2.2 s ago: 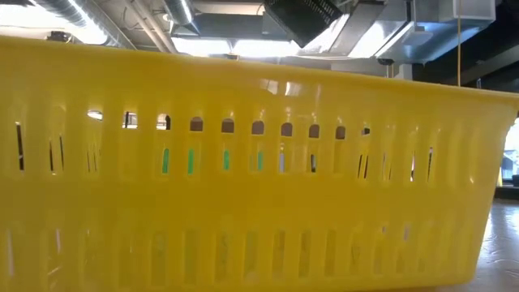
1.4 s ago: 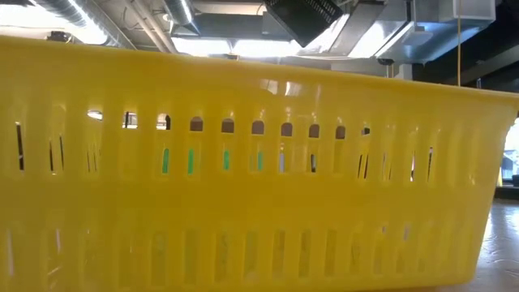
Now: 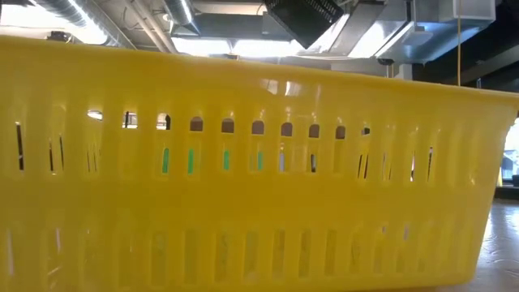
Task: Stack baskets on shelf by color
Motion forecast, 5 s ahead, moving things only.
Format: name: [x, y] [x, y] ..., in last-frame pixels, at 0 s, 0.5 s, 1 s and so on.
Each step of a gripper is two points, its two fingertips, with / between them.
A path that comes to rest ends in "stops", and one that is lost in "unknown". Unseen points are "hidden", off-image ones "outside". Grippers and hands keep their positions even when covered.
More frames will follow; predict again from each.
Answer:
black plastic basket: [302, 11] [301, 10] [298, 10] [290, 15] [264, 31] [240, 47] [221, 64] hidden hidden hidden hidden
robot's left gripper: outside outside outside [274, 2]/[274, 2] [247, 8]/[247, 8] [221, 19]/[221, 19] [221, 51]/[221, 51] [222, 65]/[222, 65] [228, 62]/[227, 62] [227, 62]/[226, 62] [213, 23]/[212, 21]

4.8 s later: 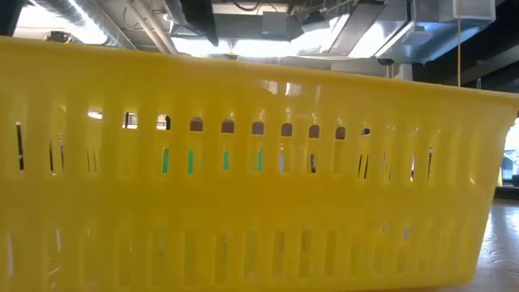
green plastic basket: [221, 185] [221, 185] [221, 185] [221, 185] [221, 185] [221, 185] [225, 180] [247, 136] [278, 36] [315, 29] [331, 52]
robot's left gripper: [222, 43]/[221, 43] outside outside outside outside outside outside outside outside outside outside
robot's right gripper: outside outside [297, 9]/[296, 21] [264, 63]/[272, 73] [245, 110]/[257, 117] [237, 143]/[249, 147] [238, 172]/[249, 174] [252, 147]/[253, 147] [281, 44]/[282, 45] [326, 11]/[326, 11] [348, 54]/[348, 54]

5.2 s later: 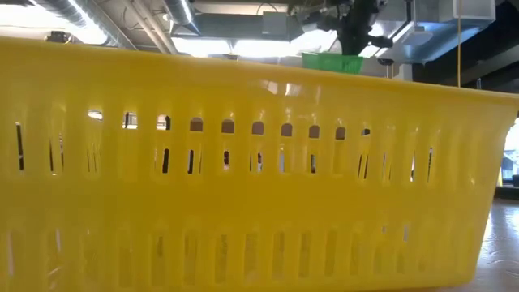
green plastic basket: [332, 69] [333, 84] [331, 86] [328, 85] [327, 85] [330, 91] [330, 91] [330, 91] [330, 91] hidden hidden
robot's right gripper: [343, 68]/[343, 68] [341, 84]/[342, 84] [336, 83]/[341, 84] [335, 81]/[339, 83] [334, 81]/[336, 82] [333, 77]/[339, 80] [330, 61]/[336, 64] [332, 69]/[332, 69] [338, 74]/[338, 74] [334, 86]/[334, 86] [329, 43]/[329, 43]

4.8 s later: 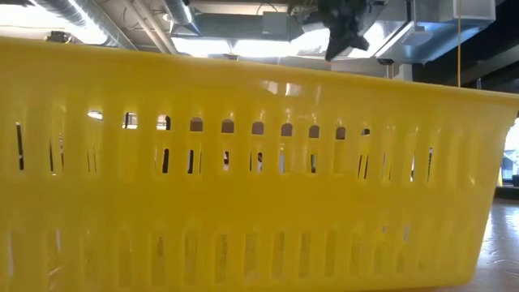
yellow plastic basket: [242, 172] [242, 172] [242, 172] [242, 172] [242, 172] [242, 172] [237, 159] [290, 69] [255, 14] [261, 24] [267, 34]
robot's right gripper: [327, 63]/[327, 63] outside outside [329, 32]/[315, 49] [310, 74]/[291, 95] [277, 113]/[257, 132] [281, 166]/[263, 180] [280, 117]/[280, 118] [253, 37]/[253, 37] [271, 43]/[271, 43] [271, 28]/[271, 28]

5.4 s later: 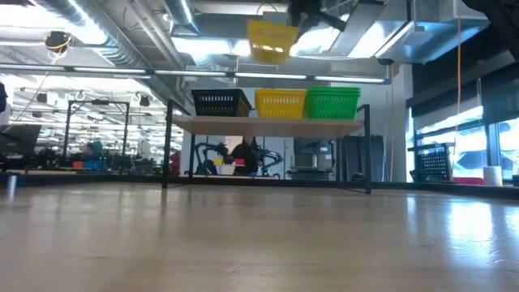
yellow plastic basket: [272, 41] [285, 59] [284, 84] [280, 92] [272, 97] stops
robot's left gripper: outside outside outside outside outside outside outside [43, 17]/[43, 12] outside outside outside
robot's right gripper: [286, 45]/[286, 45] [304, 60]/[304, 60] [302, 86]/[302, 86] [300, 98]/[302, 99] [289, 92]/[295, 95] [283, 48]/[288, 51] outside/[262, 4] outside outside outside outside

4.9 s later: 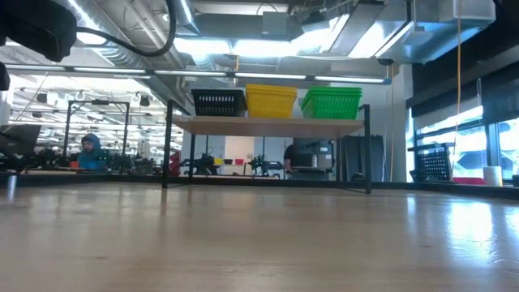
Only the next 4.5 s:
black plastic basket: hidden hidden hidden hidden hidden [83, 12] [166, 12] [204, 45] [211, 61] [218, 73]
robot's left gripper: outside outside outside outside outside [110, 26]/[110, 26] [176, 6]/[176, 6] [205, 46]/[205, 46] [219, 65]/[219, 65] [218, 66]/[218, 66]
robot's right gripper: outside outside outside outside outside outside outside [276, 6]/[278, 6] stops

